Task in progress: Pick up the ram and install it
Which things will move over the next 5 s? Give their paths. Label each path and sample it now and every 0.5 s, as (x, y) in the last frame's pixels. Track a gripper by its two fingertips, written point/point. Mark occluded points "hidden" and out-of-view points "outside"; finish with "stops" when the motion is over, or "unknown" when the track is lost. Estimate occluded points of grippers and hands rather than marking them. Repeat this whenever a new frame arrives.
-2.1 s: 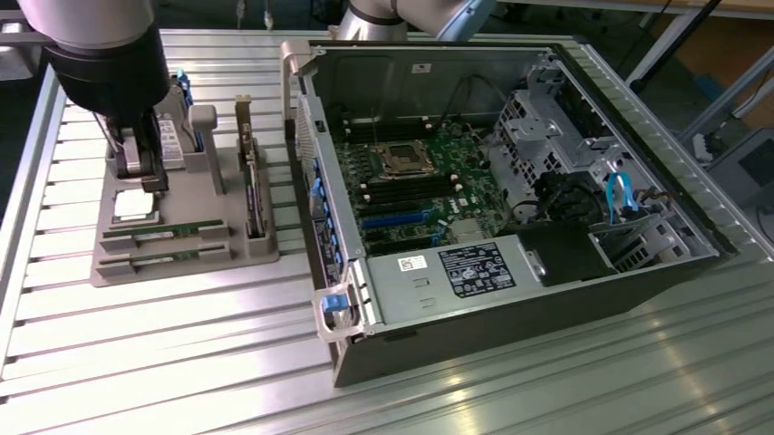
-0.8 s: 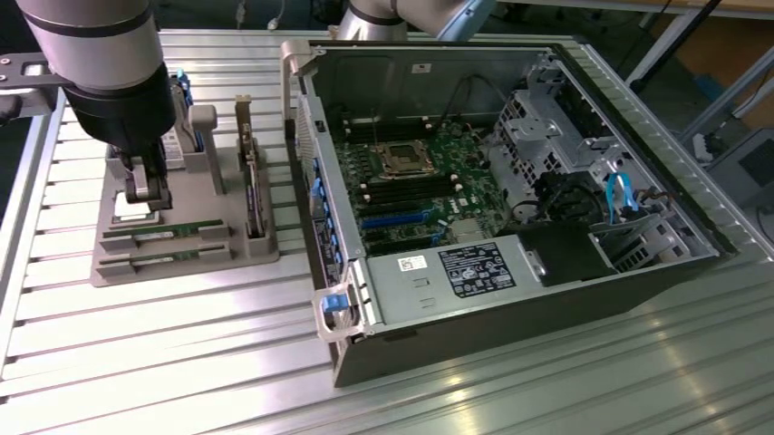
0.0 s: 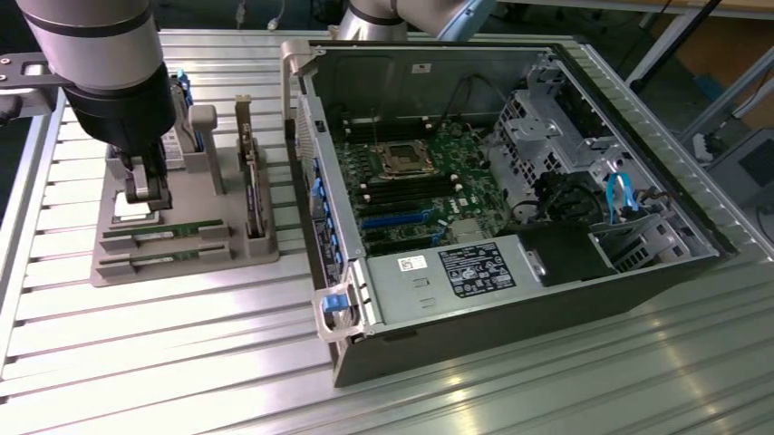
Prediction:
black two-finger gripper: (160, 208)/(162, 193) (159, 213)/(162, 199) (159, 219)/(161, 205) (158, 225)/(161, 211) (157, 232)/(160, 217) (158, 235)/(160, 221) (159, 238)/(162, 224) (162, 245)/(165, 230) (165, 251)/(167, 236) stops

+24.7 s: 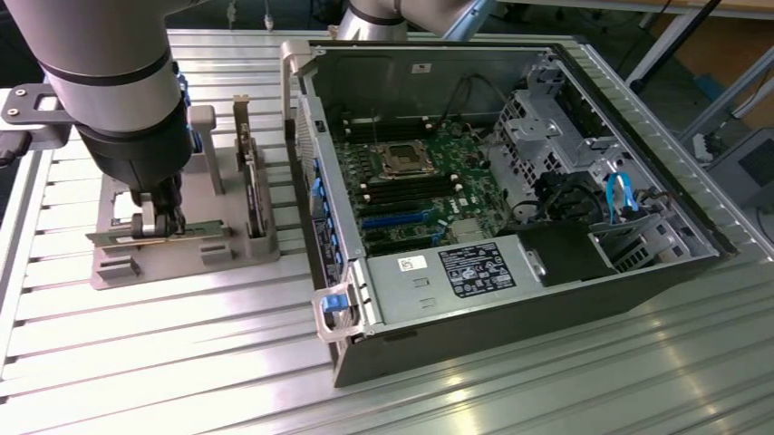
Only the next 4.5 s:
green RAM stick: (155, 233) (154, 233) (152, 230) (149, 223) (143, 211) (137, 197) (129, 176) (122, 155) (115, 138) (119, 136)
black two-finger gripper: (173, 232)/(174, 227) (172, 232)/(173, 227) (171, 229)/(172, 224) (168, 221)/(169, 216) (164, 209)/(165, 204) (158, 195)/(160, 190) (152, 173)/(154, 169) (147, 152)/(148, 147) (141, 134)/(143, 129) (146, 133)/(148, 128)

